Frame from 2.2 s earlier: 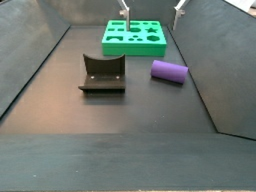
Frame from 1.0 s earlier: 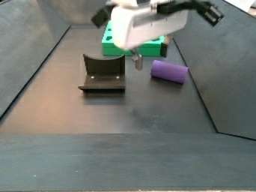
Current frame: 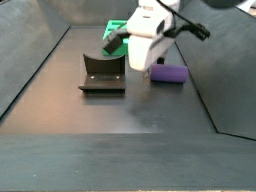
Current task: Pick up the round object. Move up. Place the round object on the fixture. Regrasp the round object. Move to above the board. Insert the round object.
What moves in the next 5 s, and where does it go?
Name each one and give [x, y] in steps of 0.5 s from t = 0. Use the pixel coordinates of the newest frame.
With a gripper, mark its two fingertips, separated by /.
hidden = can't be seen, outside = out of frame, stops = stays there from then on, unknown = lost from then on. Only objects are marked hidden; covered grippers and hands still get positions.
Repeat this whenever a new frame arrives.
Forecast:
purple cylinder: [169, 74] [170, 76] [170, 78] [170, 80] [168, 79] [168, 73] [170, 59] [174, 42] [168, 30] [159, 19] [150, 8]
gripper: [148, 83]/[159, 70] [150, 87]/[160, 74] [151, 89]/[161, 75] [157, 86]/[161, 80] [156, 85]/[161, 79] [156, 80]/[160, 74] [157, 68]/[162, 62] [159, 51]/[164, 45] [163, 31]/[169, 26] [150, 19]/[160, 16] [133, 15]/[146, 14]

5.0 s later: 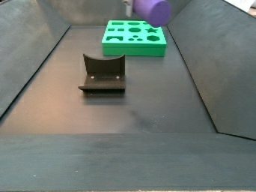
purple cylinder: [150, 8] [131, 10] [116, 15] [110, 26] [107, 38] [105, 50] [104, 57] [103, 61] [102, 66] stops
gripper: [133, 15]/[146, 14] [119, 13]/[135, 13] [106, 19]/[122, 20] [97, 18]/[112, 19] [95, 18]/[111, 18] [97, 40]/[111, 39] [97, 62]/[110, 62] [97, 63]/[109, 63] [86, 54]/[115, 54] [82, 32]/[114, 31] [83, 7]/[116, 5]

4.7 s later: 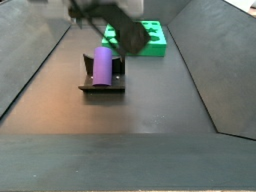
gripper: [81, 23]/[114, 23] [84, 6]/[117, 4] [84, 7]/[117, 4] [83, 9]/[117, 5] [83, 8]/[118, 5] [83, 6]/[119, 4] [84, 9]/[120, 7] [90, 40]/[122, 37] [91, 60]/[121, 57] [91, 65]/[119, 63] [99, 64]/[112, 63]

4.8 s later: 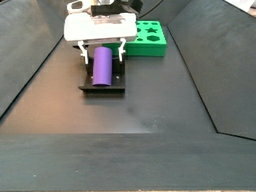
purple cylinder: [102, 66] [106, 55] [107, 37] [108, 14] hidden hidden hidden hidden hidden hidden hidden
gripper: [91, 65]/[119, 63] [100, 56]/[113, 55] [100, 35]/[115, 34] [100, 12]/[116, 12] outside outside outside outside outside outside outside

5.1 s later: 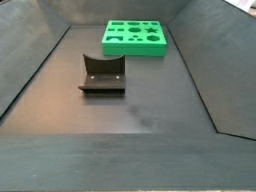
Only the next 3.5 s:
purple cylinder: hidden hidden [141, 0] [139, 2] [137, 4] [136, 13] [135, 20] [135, 26]
gripper: outside outside outside outside outside [130, 8]/[140, 8] [130, 14]/[140, 14] [130, 24]/[139, 24]

